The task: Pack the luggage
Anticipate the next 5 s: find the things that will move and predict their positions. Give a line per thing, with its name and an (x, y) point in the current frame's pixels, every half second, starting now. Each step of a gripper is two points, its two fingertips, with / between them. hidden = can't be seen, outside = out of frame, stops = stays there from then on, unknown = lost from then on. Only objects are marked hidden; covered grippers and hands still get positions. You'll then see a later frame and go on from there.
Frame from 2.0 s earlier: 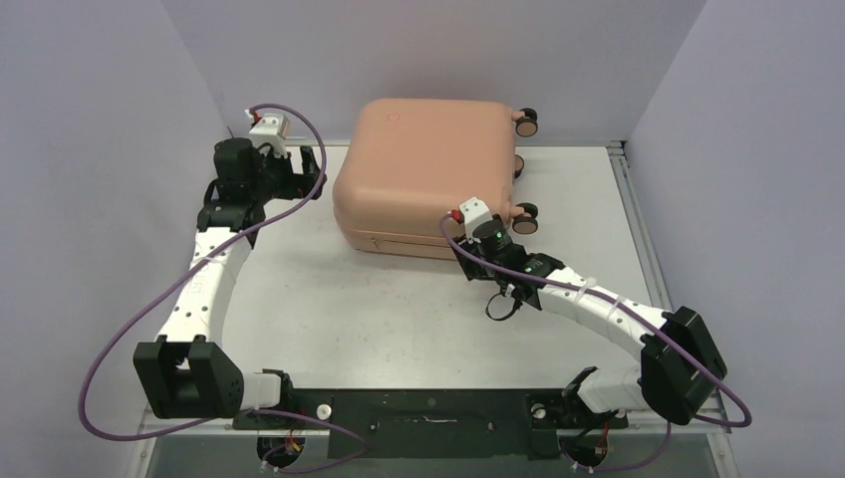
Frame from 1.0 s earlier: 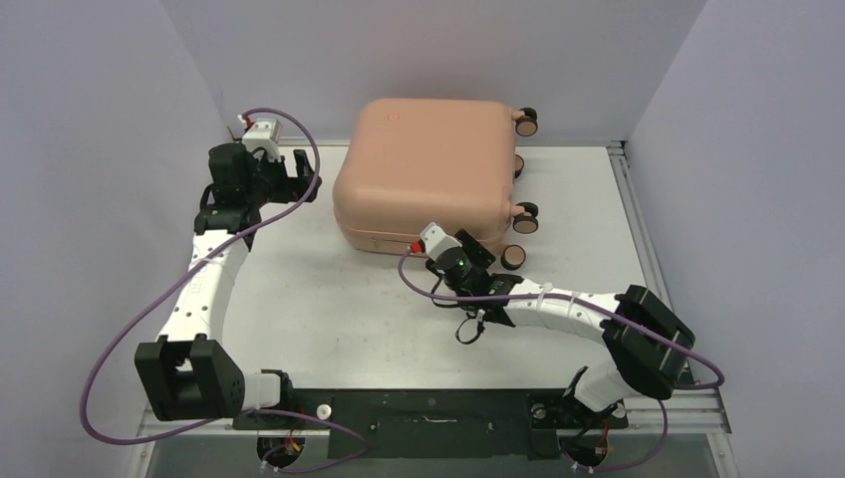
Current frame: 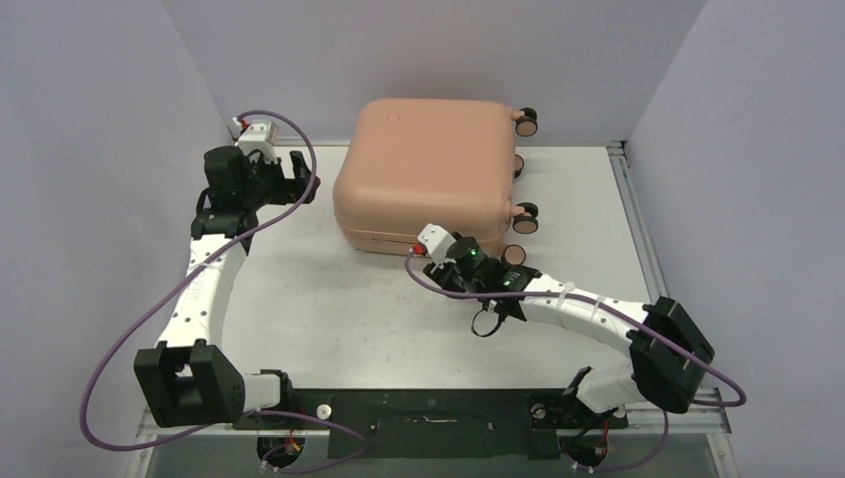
robot's right gripper: (446, 274)/(459, 257) (437, 278)/(445, 259) (453, 268)/(458, 248) (466, 278)/(468, 257) (453, 288)/(450, 267) (471, 275)/(463, 254) (492, 277)/(483, 256) (474, 271)/(479, 247) (474, 282)/(490, 260) (447, 273)/(460, 255) (484, 253)/(492, 245)

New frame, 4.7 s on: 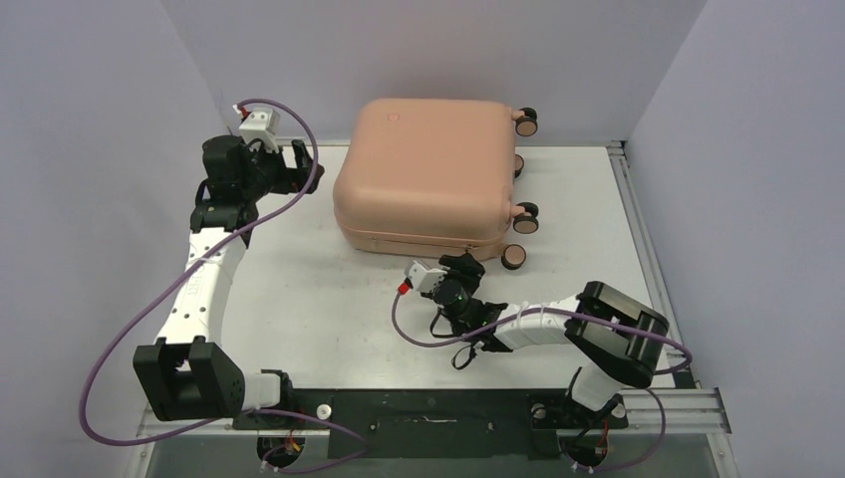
robot's left gripper: (285, 163)/(322, 167) (286, 162)/(323, 166) (307, 158)/(342, 164) (306, 125)/(341, 123) (310, 126)/(344, 122) (314, 159)/(345, 151) (322, 187)/(353, 177) (323, 206)/(357, 199) (297, 192)/(329, 182) (327, 214)/(355, 202) (339, 210)/(351, 205)
robot's right gripper: (456, 269)/(467, 252) (501, 244)/(503, 242) (556, 223)/(559, 221) (541, 213)/(553, 207) (527, 180)/(548, 173) (526, 108)/(546, 111) (511, 146)/(522, 154) (514, 157)/(524, 162) (517, 158)/(528, 163) stops

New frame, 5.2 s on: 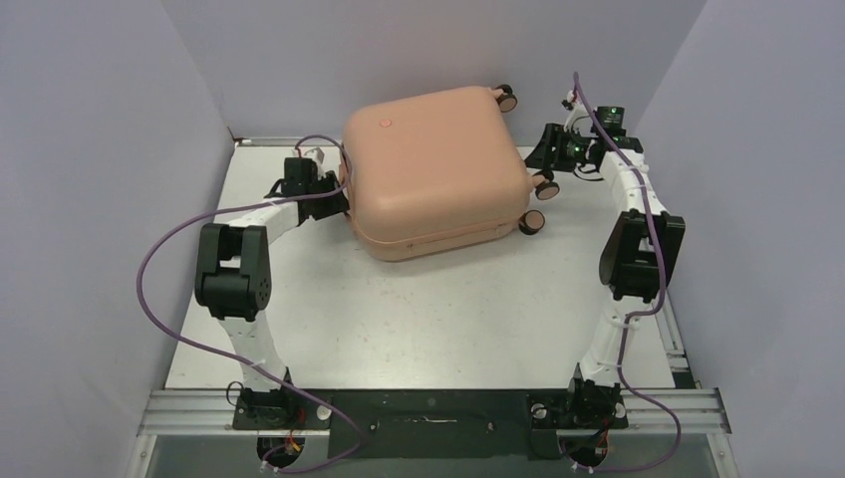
pink hard-shell suitcase: (438, 172) (433, 185) (430, 187) (426, 189) (422, 190) (422, 190) (422, 190) (422, 190) (424, 190) (427, 190) (436, 190)
robot's left gripper: (338, 211)/(349, 207) (336, 226)/(345, 222) (338, 243)/(343, 240) (337, 245)/(345, 242) (327, 242)/(344, 237) (302, 216)/(323, 208) (290, 206)/(313, 197) (286, 180)/(309, 172) (301, 177)/(324, 171) (315, 174)/(339, 171) (332, 170)/(357, 174)
robot's right gripper: (522, 165)/(535, 166) (544, 216)/(562, 201) (544, 236)/(560, 222) (521, 215)/(539, 204) (542, 198)/(560, 189) (499, 268)/(513, 251) (489, 246)/(504, 233) (505, 239)/(507, 238) (519, 239)/(522, 237) (530, 232)/(532, 231) (541, 218)/(544, 218)

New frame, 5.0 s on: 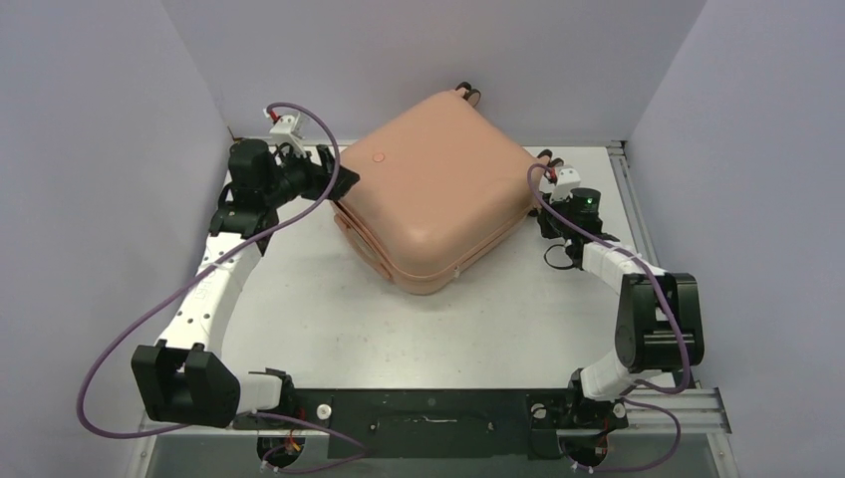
robot's left gripper: (332, 171)/(357, 174) (312, 163)/(337, 156) (322, 176)/(341, 154) (332, 179)/(349, 155) (335, 177)/(349, 154) (335, 172)/(358, 151) (313, 186)/(338, 162) (327, 188)/(328, 187) (335, 194)/(336, 193) (333, 194)/(334, 194) (340, 199)/(341, 199)
robot's right gripper: (541, 218)/(544, 218) (543, 211)/(553, 208) (542, 203)/(567, 198) (544, 159)/(586, 140) (430, 232)/(436, 184) (422, 226)/(426, 182) (438, 203)/(453, 160) (447, 193)/(465, 151) (450, 191)/(470, 149) stops

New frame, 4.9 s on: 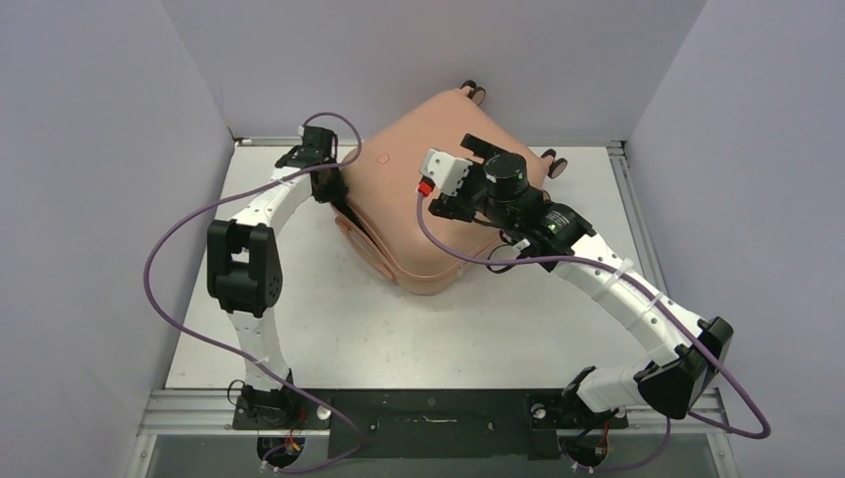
robot's left gripper: (338, 199)/(340, 198) (342, 196)/(347, 193) (346, 189)/(350, 183) (350, 185)/(354, 179) (350, 183)/(360, 166) (343, 188)/(358, 164) (310, 209)/(338, 189) (295, 214)/(329, 207) (316, 184)/(339, 196) (346, 186)/(347, 187) (356, 187)/(357, 188)
robot's right gripper: (452, 189)/(473, 148) (458, 182)/(482, 142) (462, 181)/(487, 142) (535, 92)/(575, 85) (533, 128)/(566, 131) (532, 124)/(565, 127) (529, 124)/(562, 125) (530, 124)/(563, 126) (532, 122)/(566, 124) (531, 124)/(565, 126) (526, 106)/(561, 106)

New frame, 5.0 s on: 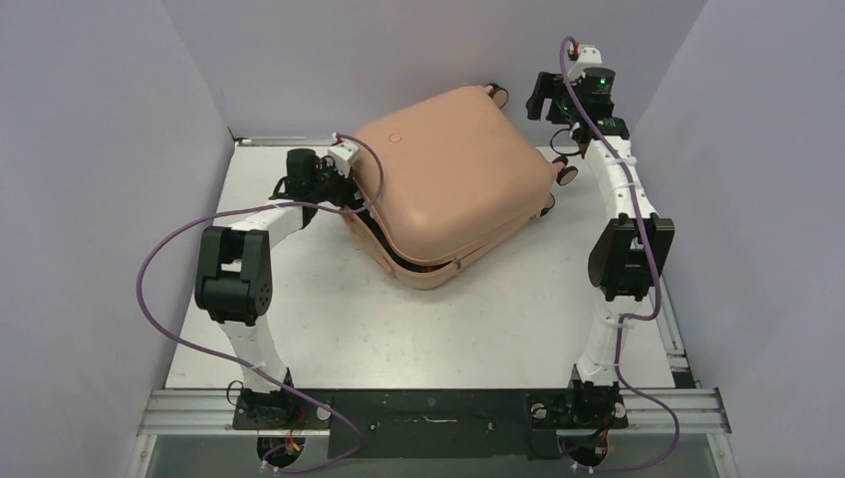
pink hard-shell suitcase: (446, 186) (446, 186) (446, 186) (446, 186) (445, 186) (444, 187) (442, 188) (439, 189) (437, 191) (428, 192) (408, 194)
robot's left gripper: (356, 187)/(357, 188) (354, 184)/(356, 185) (348, 182)/(352, 185) (343, 182)/(348, 183) (304, 167)/(309, 167) (316, 184)/(321, 185) (331, 184)/(336, 184) (329, 187)/(334, 188) (330, 192)/(335, 192) (321, 180)/(328, 180) (298, 174)/(306, 172)
robot's right gripper: (526, 106)/(560, 106) (529, 126)/(563, 126) (517, 118)/(550, 111) (502, 110)/(534, 101) (483, 111)/(510, 104) (474, 113)/(494, 118) (467, 117)/(484, 120) (462, 115)/(475, 120) (454, 125)/(476, 123) (449, 131)/(476, 126) (375, 185)/(395, 164)

